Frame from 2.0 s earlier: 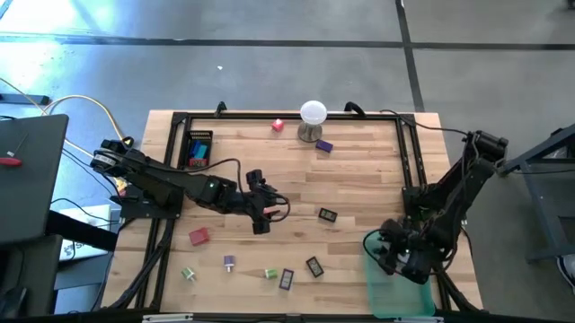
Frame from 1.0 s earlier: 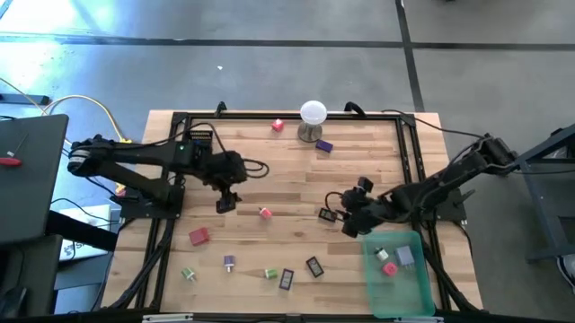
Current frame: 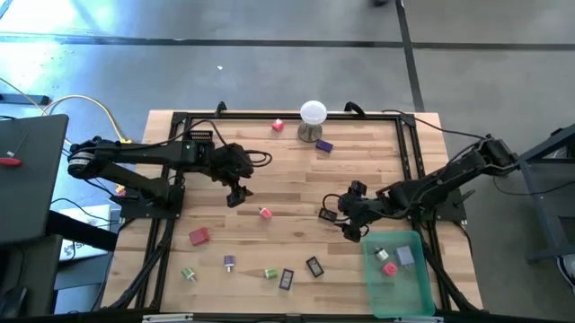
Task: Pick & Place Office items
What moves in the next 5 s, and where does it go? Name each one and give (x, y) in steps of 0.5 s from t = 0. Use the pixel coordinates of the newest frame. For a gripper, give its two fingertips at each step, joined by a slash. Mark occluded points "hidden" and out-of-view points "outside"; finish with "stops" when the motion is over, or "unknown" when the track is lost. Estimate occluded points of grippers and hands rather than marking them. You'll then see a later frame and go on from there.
black toy brick: (328, 214) (328, 214) (328, 214) (328, 214) (328, 214) (326, 212) (314, 212) (302, 219) (292, 214) stops
robot's left gripper: (250, 177)/(253, 193) (257, 178)/(259, 193) (265, 182)/(265, 199) (265, 196)/(263, 213) (266, 200)/(264, 217) (269, 202)/(268, 219) (273, 202)/(272, 219) (286, 209)/(276, 225) (296, 213)/(287, 225) (298, 206)/(292, 215) (296, 209)/(294, 212)
robot's right gripper: (333, 223)/(337, 202) (335, 225)/(339, 204) (330, 229)/(333, 208) (329, 229)/(333, 212) (330, 224)/(332, 216) (330, 221)/(331, 214) (316, 217)/(317, 209) (303, 227)/(303, 219) (297, 222)/(297, 214) (297, 219)/(296, 212) (297, 215)/(297, 208)

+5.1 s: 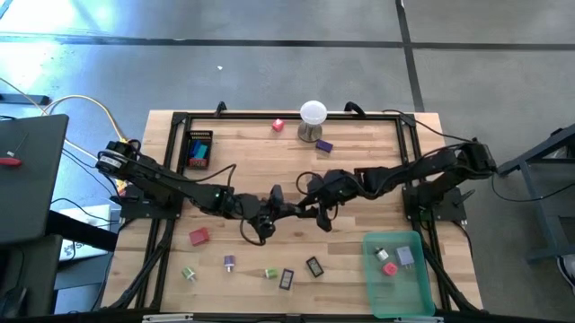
black toy brick: (291, 210) (293, 207) (286, 204) (240, 161) hidden hidden hidden hidden hidden hidden hidden
robot's left gripper: (296, 210)/(294, 212) (295, 209)/(294, 211) (286, 203)/(286, 206) (238, 162)/(240, 164) (208, 147)/(211, 148) (197, 146)/(200, 146) (198, 147)/(201, 148) (201, 148)/(204, 149) (196, 144)/(201, 145) (203, 140)/(208, 142) (224, 148)/(228, 151)
robot's right gripper: (297, 214)/(297, 207) (296, 212)/(296, 198) (304, 198)/(307, 179) (317, 193)/(326, 175) (320, 195)/(329, 177) (322, 200)/(330, 182) (322, 201)/(330, 182) (322, 201)/(330, 182) (322, 201)/(330, 182) (322, 201)/(330, 182) (325, 190)/(335, 173)

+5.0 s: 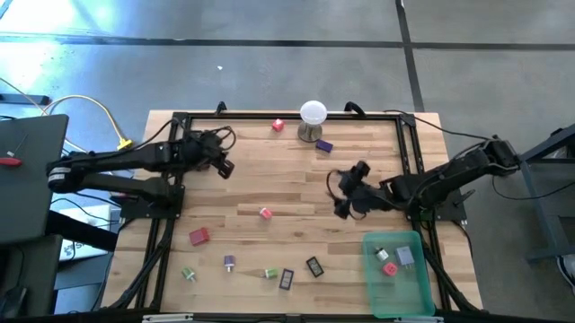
purple toy brick: (324, 145) (324, 145) (324, 145) (324, 145) (324, 145) (324, 145) (321, 151) (318, 156) (310, 174) (298, 206) (297, 210)
robot's left gripper: (224, 148)/(228, 151) (233, 161)/(238, 168) (234, 165)/(240, 176) (235, 166)/(242, 177) (236, 166)/(243, 177) (237, 166)/(244, 177) (237, 166)/(244, 177) (238, 166)/(244, 178) (249, 179)/(253, 193) (278, 202)/(275, 214) (293, 214)/(290, 222)
robot's right gripper: (325, 190)/(335, 173) (324, 166)/(334, 154) (319, 160)/(329, 149) (321, 150)/(332, 141) (322, 149)/(334, 141) (321, 152)/(332, 143) (322, 153)/(328, 147) (320, 157)/(325, 153) (311, 178)/(314, 172) (301, 214)/(301, 206) (300, 218)/(300, 210)

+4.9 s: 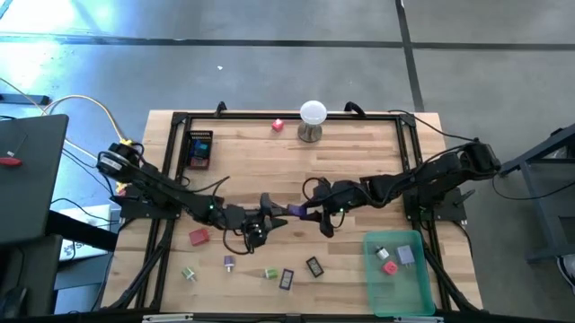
purple toy brick: (296, 210) (297, 213) (297, 213) (288, 200) (257, 185) (222, 151) hidden hidden hidden hidden hidden
robot's left gripper: (292, 213)/(288, 222) (294, 211)/(292, 216) (294, 213)/(293, 214) (285, 199)/(285, 202) (253, 184)/(254, 187) (208, 148)/(211, 149) (189, 146)/(192, 146) (194, 142)/(197, 143) (198, 143)/(201, 144) (197, 143)/(203, 144) (209, 160)/(214, 164)
robot's right gripper: (300, 217)/(300, 210) (300, 219)/(300, 211) (300, 221)/(300, 208) (299, 215)/(302, 193) (305, 208)/(310, 186) (305, 208)/(311, 186) (306, 208)/(312, 187) (309, 209)/(315, 188) stops

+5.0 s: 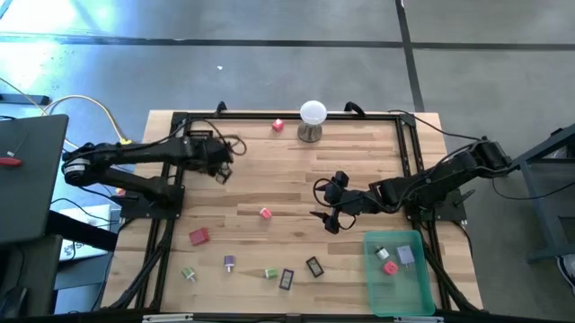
robot's left gripper: (209, 160)/(214, 164) (215, 187)/(219, 193) (212, 196)/(220, 206) (210, 201)/(219, 213) (202, 217)/(212, 233) (199, 226)/(206, 245) (197, 228)/(201, 249) (197, 227)/(201, 248) (194, 227)/(199, 247) (197, 233)/(200, 246) (213, 229)/(216, 240)

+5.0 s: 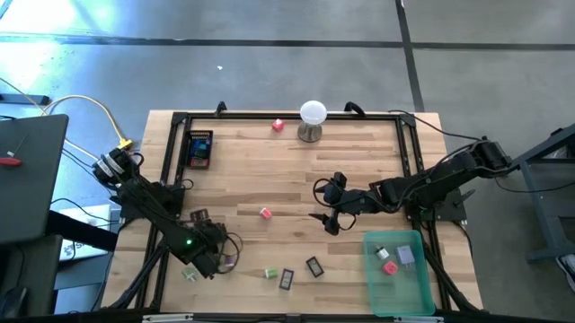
red block: hidden hidden hidden (275, 206) (289, 209) (302, 209) (301, 212) (301, 215) (301, 218) (301, 218) (310, 216)
robot's left gripper: (213, 229)/(216, 240) (244, 220)/(244, 233) (262, 215)/(260, 227) (272, 198)/(272, 212) (289, 203)/(286, 217) (303, 203)/(300, 217) (301, 211)/(298, 224) (301, 209)/(300, 223) (302, 211)/(300, 225) stops
robot's right gripper: (308, 214)/(313, 193) (305, 217)/(308, 194) (306, 224)/(306, 201) (306, 221)/(305, 197) (304, 220)/(304, 196) (304, 225)/(305, 199) (300, 233)/(300, 208) (299, 232)/(299, 207) (299, 227)/(299, 211) stops

